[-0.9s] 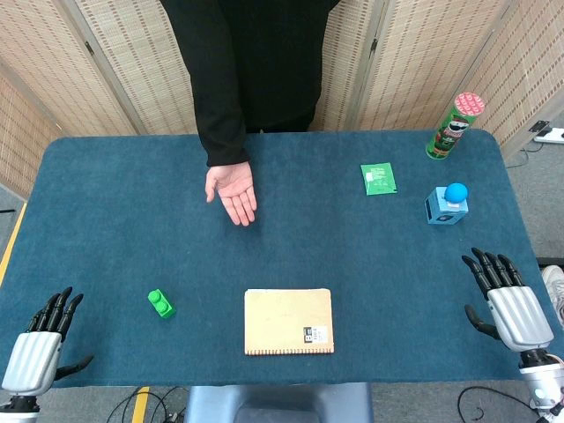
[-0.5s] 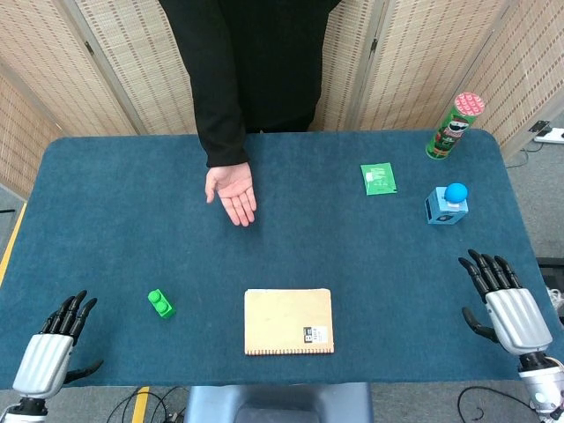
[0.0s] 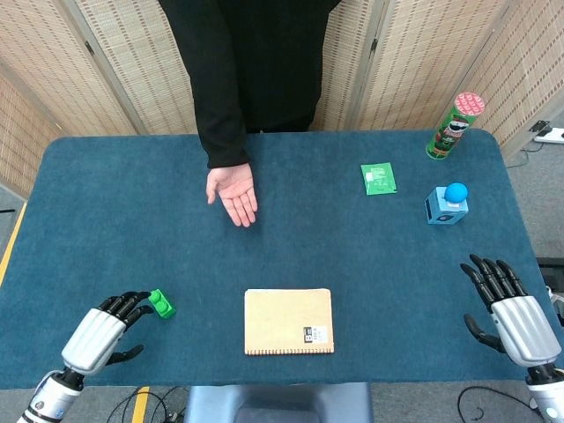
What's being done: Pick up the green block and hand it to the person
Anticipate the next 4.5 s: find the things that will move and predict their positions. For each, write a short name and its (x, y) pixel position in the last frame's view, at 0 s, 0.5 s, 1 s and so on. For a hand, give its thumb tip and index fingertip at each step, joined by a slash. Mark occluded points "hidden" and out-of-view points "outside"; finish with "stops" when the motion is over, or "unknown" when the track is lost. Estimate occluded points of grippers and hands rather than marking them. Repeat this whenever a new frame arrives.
green toy block: (161, 303) (161, 303) (161, 303) (160, 305) (157, 311) (190, 285) (221, 241) (232, 197) stops
left robot hand: (143, 346)/(153, 309) (162, 324)/(175, 295) (166, 320)/(178, 295) (161, 317)/(167, 297) (163, 321)/(163, 303) (198, 296)/(197, 276) (230, 252)/(232, 231) (236, 210)/(244, 185) (239, 227)/(259, 175) (192, 265)/(204, 201)
right robot hand: (465, 315)/(461, 264) (471, 308)/(469, 257) (472, 305)/(471, 255) (470, 304)/(469, 254) (467, 305)/(466, 255) (471, 305)/(469, 254) (475, 301)/(473, 249) (474, 293)/(473, 242) (467, 302)/(463, 252) (457, 318)/(447, 267)
human hand: (211, 204)/(238, 226) (208, 204)/(236, 226) (208, 204)/(237, 226) (211, 204)/(237, 226) (208, 206)/(232, 228) (203, 211)/(227, 234) (202, 216)/(227, 238) (206, 215)/(231, 228) (209, 209)/(232, 220) (213, 204)/(230, 220)

